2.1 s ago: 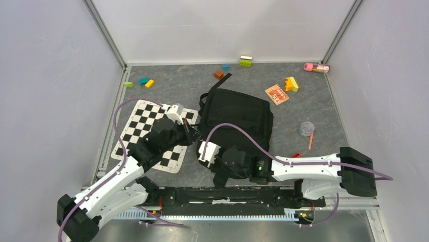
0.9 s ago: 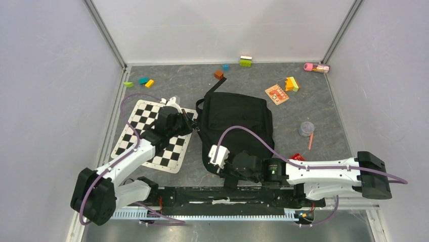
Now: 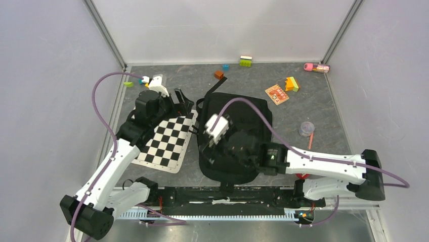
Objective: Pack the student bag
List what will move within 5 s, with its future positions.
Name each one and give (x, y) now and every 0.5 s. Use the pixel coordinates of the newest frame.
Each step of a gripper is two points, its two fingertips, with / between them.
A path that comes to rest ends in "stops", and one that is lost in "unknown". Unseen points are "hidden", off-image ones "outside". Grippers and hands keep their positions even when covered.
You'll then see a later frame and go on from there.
robot's left gripper: (176, 105)/(193, 103) (194, 112)/(210, 113) (199, 117)/(213, 117) (207, 118)/(211, 117) (210, 117)/(210, 117) stops
robot's right gripper: (200, 145)/(215, 127) (240, 111)/(253, 104) (241, 118)/(249, 112) (242, 119)/(243, 118) (232, 122)/(232, 122) (198, 126)/(198, 126) (221, 114)/(232, 107) (236, 121)/(247, 111) (239, 126)/(249, 121) (235, 127)/(235, 127) (215, 125)/(215, 125)

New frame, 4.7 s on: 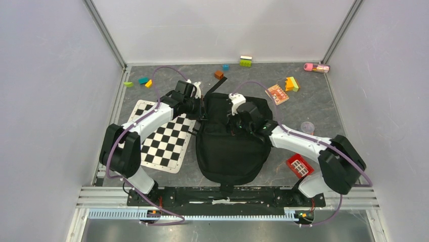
black backpack: (233, 137) (234, 137) (233, 125) (233, 125) (233, 125) (227, 125) (227, 128) stops
robot's left gripper: (208, 119)/(208, 119) (209, 115)/(209, 115) (215, 91)/(225, 91) (179, 115)/(196, 112) (198, 138)/(198, 138) (191, 95)/(201, 93) (201, 101)/(219, 106) (218, 134)/(234, 144) (218, 128)/(230, 136) (224, 132)/(224, 132) (222, 131)/(222, 131)
robot's right gripper: (226, 126)/(226, 126) (212, 127)/(218, 123) (245, 115)/(262, 109) (260, 108)/(277, 105) (261, 112)/(261, 112) (245, 144)/(245, 144) (249, 135)/(266, 128) (254, 138)/(272, 131) (254, 141)/(271, 135) (246, 143)/(262, 134) (234, 130)/(243, 121)

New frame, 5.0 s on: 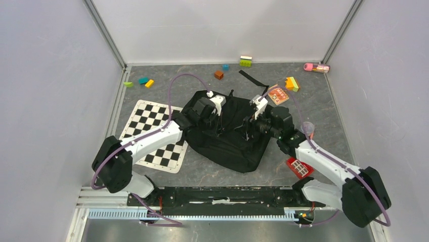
robot's left gripper: (222, 131)/(222, 131) (223, 131)/(223, 131) (224, 132)/(224, 132) (219, 131)/(225, 133) (222, 131)/(222, 131) (224, 132)/(224, 132) (225, 132)/(225, 132) (221, 118)/(236, 126) (223, 119)/(236, 125) (225, 119)/(225, 119) (223, 118)/(223, 118)
robot's right gripper: (234, 129)/(243, 121) (232, 131)/(237, 125) (230, 131)/(232, 128) (234, 125)/(234, 125) (239, 116)/(239, 116) (246, 105)/(246, 105) (246, 95)/(246, 95) (236, 94)/(246, 88) (245, 108)/(260, 99) (236, 122)/(250, 116) (231, 121)/(248, 117)

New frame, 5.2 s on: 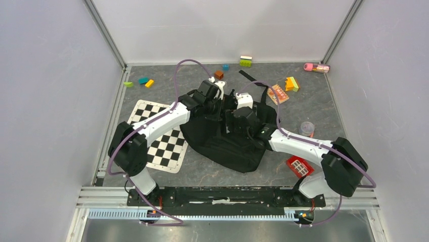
robot's left gripper: (223, 118)/(223, 118) (223, 118)/(223, 118) (226, 120)/(227, 120) (227, 120)/(237, 122) (233, 121)/(236, 122) (234, 126)/(237, 126) (235, 116)/(243, 123) (238, 121)/(244, 129) (245, 134)/(248, 138) (244, 130)/(247, 134) (240, 127)/(244, 129)
robot's right gripper: (228, 122)/(244, 118) (232, 121)/(239, 119) (242, 116)/(242, 116) (243, 114)/(243, 114) (243, 113)/(243, 113) (243, 113)/(243, 113) (243, 112)/(243, 112) (244, 112)/(244, 112) (243, 112)/(247, 111) (274, 103)/(294, 104) (300, 126)/(319, 130)

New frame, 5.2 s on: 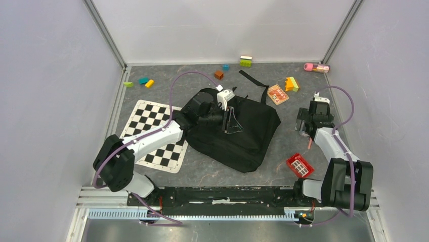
small clear round jar: (307, 128) (306, 129) hidden hidden (229, 95) (231, 112) (228, 117) (229, 116) (229, 117) (231, 117) (233, 117)
robot's left gripper: (240, 127)/(243, 129) (239, 126)/(240, 127) (240, 127)/(240, 127) (239, 130)/(240, 131) (214, 112)/(227, 123) (193, 109)/(209, 116) (200, 119)/(215, 118) (209, 119)/(223, 117) (218, 111)/(231, 109) (224, 112)/(233, 111) (229, 113)/(230, 113)
robot's right gripper: (301, 127)/(321, 131) (301, 131)/(311, 133) (300, 112)/(311, 113) (255, 95)/(264, 90) (225, 102)/(232, 94) (230, 118)/(237, 109) (236, 123)/(244, 112) (233, 117)/(247, 105) (232, 122)/(247, 113) (240, 118)/(242, 117) (241, 115)/(241, 115)

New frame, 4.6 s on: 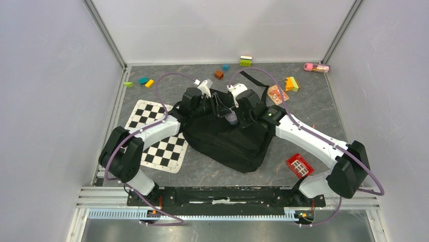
orange pen: (311, 138) (311, 138) (311, 138) (311, 138) hidden (311, 138) (311, 138) (311, 137) (305, 128) (272, 93) (237, 81)
robot's left gripper: (227, 113)/(231, 112) (230, 113)/(231, 113) (246, 122)/(246, 122) (230, 119)/(237, 119) (199, 117)/(214, 116) (181, 107)/(196, 105) (180, 95)/(195, 90) (181, 95)/(196, 89) (182, 92)/(196, 86) (213, 89)/(226, 84) (227, 83)/(238, 77)
robot's right gripper: (241, 117)/(241, 117) (241, 113)/(241, 113) (242, 113)/(242, 113) (240, 111)/(249, 107) (248, 111)/(268, 105) (290, 116)/(311, 118) (309, 140)/(318, 143) (308, 140)/(312, 141) (307, 134)/(307, 134) (269, 97)/(269, 97) (236, 87)/(236, 87)

